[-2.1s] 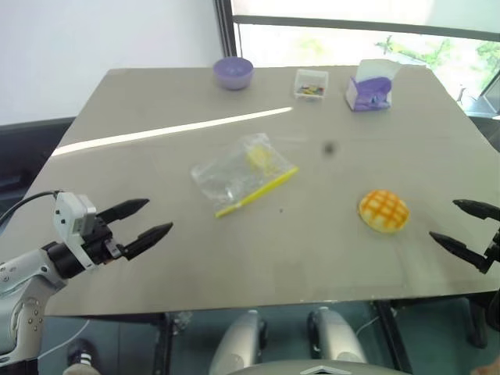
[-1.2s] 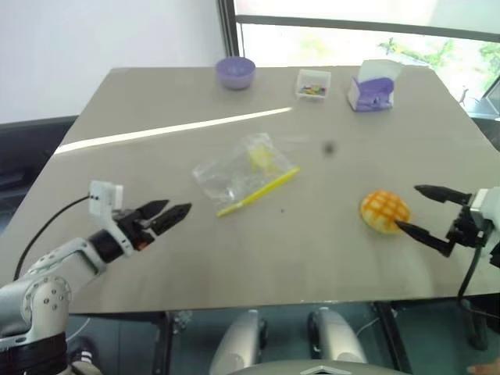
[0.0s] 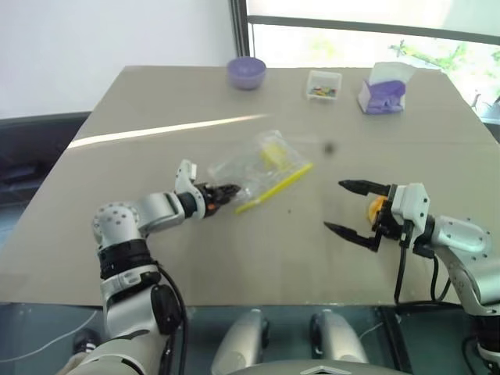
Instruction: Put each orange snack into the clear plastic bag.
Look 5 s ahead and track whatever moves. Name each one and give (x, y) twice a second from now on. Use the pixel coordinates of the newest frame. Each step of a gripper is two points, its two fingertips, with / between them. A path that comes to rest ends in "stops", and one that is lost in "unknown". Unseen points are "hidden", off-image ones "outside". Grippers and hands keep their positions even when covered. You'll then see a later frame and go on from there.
clear plastic zip bag: (261, 170) (264, 160) (269, 160) (266, 161) (267, 162) (282, 159) (288, 152) (281, 142) (277, 141) (274, 149) (268, 160)
orange waffle-patterned bun: (392, 214) (390, 213) (388, 213) (387, 212) (385, 211) hidden (394, 216) (387, 211) (381, 209) stops
left gripper: (241, 187)/(236, 193) (240, 171)/(239, 175) (241, 148)/(242, 151) (240, 172)/(240, 175) (244, 188)/(245, 191) (272, 173)/(272, 176) (271, 169)/(271, 171) (269, 156)/(269, 159) (266, 154)/(266, 157) (249, 155)/(249, 159) (227, 160)/(234, 169)
right gripper: (338, 183)/(323, 223) (330, 175)/(313, 212) (319, 155)/(298, 187) (319, 165)/(300, 198) (324, 172)/(306, 207) (348, 173)/(326, 209) (343, 169)/(322, 204) (318, 147)/(304, 177) (316, 136)/(305, 160) (308, 146)/(308, 150) (302, 146)/(302, 151)

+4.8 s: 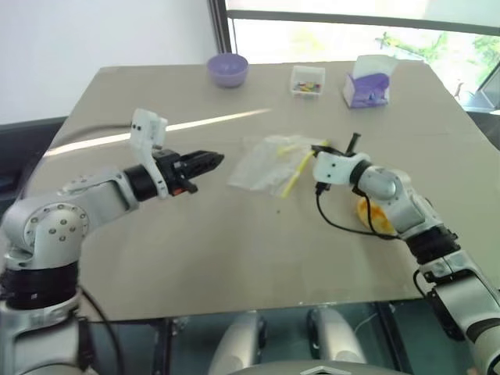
clear plastic zip bag: (275, 163) (258, 155) (257, 153) (251, 152) (253, 150) (271, 132) (277, 148) (281, 156) (282, 163) (273, 162) (273, 162)
left gripper: (219, 153)/(224, 156) (240, 170)/(249, 189) (242, 172)/(254, 186) (234, 166)/(244, 181) (236, 164)/(240, 170) (240, 133)/(242, 137) (244, 145)/(247, 149) (249, 162)/(251, 165) (244, 165)/(246, 168) (238, 167)/(239, 170) (240, 166)/(241, 169)
right gripper: (311, 146)/(312, 151) (287, 147)/(287, 152) (285, 145)/(284, 150) (276, 138)/(275, 143) (273, 138)/(273, 143) (303, 104)/(292, 119) (314, 144)/(297, 169) (318, 159)/(313, 167) (320, 156)/(311, 169) (306, 157)/(305, 162) (266, 158)/(265, 163)

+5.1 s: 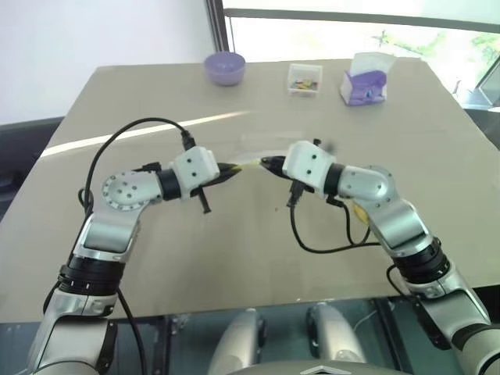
clear plastic zip bag: (273, 162) (265, 158) (257, 157) (271, 160) (276, 160) (269, 160) (261, 160) (262, 160) (265, 162) (269, 161) (275, 155)
left gripper: (240, 166)/(241, 169) (243, 165)/(245, 168) (245, 166)/(247, 169) (243, 166)/(245, 170) (243, 166)/(245, 170) (248, 168)/(250, 172) (256, 177)/(258, 181) (251, 180)/(253, 183) (252, 183)/(255, 186) (255, 179)/(257, 183) (250, 175)/(252, 179)
right gripper: (261, 159)/(259, 163) (266, 161)/(264, 166) (274, 163)/(273, 168) (289, 164)/(287, 170) (292, 166)/(290, 171) (286, 170)/(284, 174) (291, 172)/(289, 176) (303, 167)/(285, 177) (297, 152)/(285, 182) (302, 149)/(288, 181) (330, 146)/(310, 176)

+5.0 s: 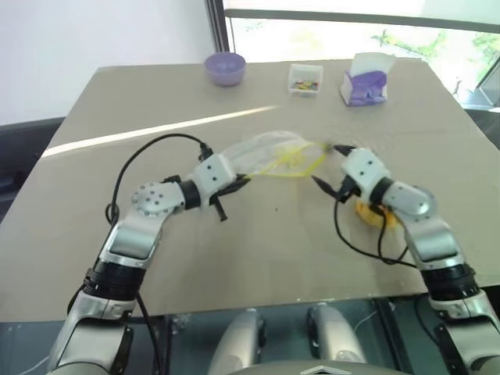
clear plastic zip bag: (275, 155) (277, 155) (284, 160) (284, 159) (284, 162) (278, 166) (280, 164) (278, 160) (283, 164) stops
orange waffle-patterned bun: (380, 207) (380, 206) (378, 205) (360, 179) (318, 170) (295, 168) (289, 159) (294, 163) stops
left gripper: (249, 175)/(252, 179) (252, 175)/(254, 179) (254, 174)/(256, 178) (254, 174)/(256, 177) (260, 177)/(262, 181) (265, 190)/(267, 194) (269, 192)/(271, 197) (261, 179)/(263, 184) (259, 174)/(262, 179) (259, 172)/(261, 177) (259, 170)/(262, 175)
right gripper: (332, 146)/(312, 176) (387, 185)/(357, 207) (381, 200)/(363, 212) (366, 177)/(350, 188) (323, 167)/(311, 179) (302, 166)/(291, 177) (294, 152)/(286, 181) (309, 153)/(299, 182) (325, 159)/(318, 186) (328, 156)/(324, 181) (326, 160)/(328, 166)

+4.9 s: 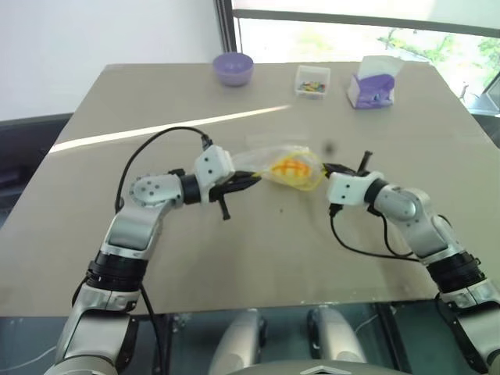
clear plastic zip bag: (282, 166) (297, 156) (303, 169) (307, 181) (309, 184) (309, 184) (308, 184) (308, 184) (308, 184) (307, 183) (303, 180)
orange waffle-patterned bun: (291, 170) (303, 156) (307, 169) (308, 180) (311, 184) (309, 184) stops
left gripper: (259, 173)/(262, 178) (259, 156)/(262, 160) (267, 168)/(269, 172) (273, 178)/(275, 182) (277, 182)/(279, 186) (277, 180)/(279, 184) (277, 180)/(279, 184) (277, 180)/(279, 184) (277, 180)/(279, 184) (277, 181)/(278, 186) (271, 183)/(273, 188)
right gripper: (323, 164)/(324, 171) (341, 141)/(343, 148) (357, 176)/(352, 191) (368, 199)/(358, 221) (285, 160)/(280, 187) (278, 177)/(278, 184) (282, 180)/(281, 186) (282, 180)/(281, 187) (282, 181)/(281, 187) (287, 183)/(286, 189) (307, 187)/(306, 193)

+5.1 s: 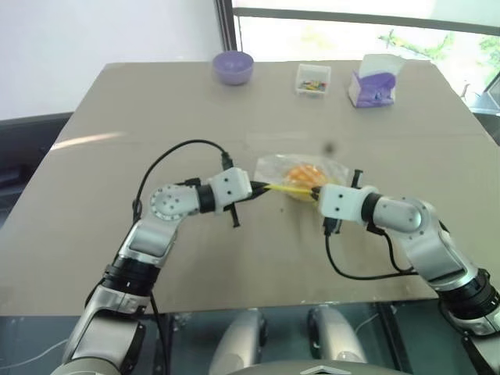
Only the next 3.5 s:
clear plastic zip bag: (302, 179) (301, 178) (300, 176) (299, 175) (300, 166) (303, 144) (314, 134) (305, 183)
orange waffle-patterned bun: (306, 182) (305, 180) (304, 179) (303, 179) (305, 170) (310, 149) (321, 136) (307, 178)
left gripper: (270, 184)/(271, 188) (267, 184)/(269, 188) (265, 180)/(266, 184) (264, 178)/(266, 182) (267, 161)/(269, 165) (275, 119)/(277, 123) (277, 125)/(279, 128) (260, 180)/(267, 197)
right gripper: (312, 188)/(311, 195) (336, 195)/(335, 201) (343, 188)/(336, 206) (343, 192)/(337, 207) (343, 179)/(342, 184) (358, 132)/(356, 137) (364, 130)/(362, 135) (360, 186)/(349, 202)

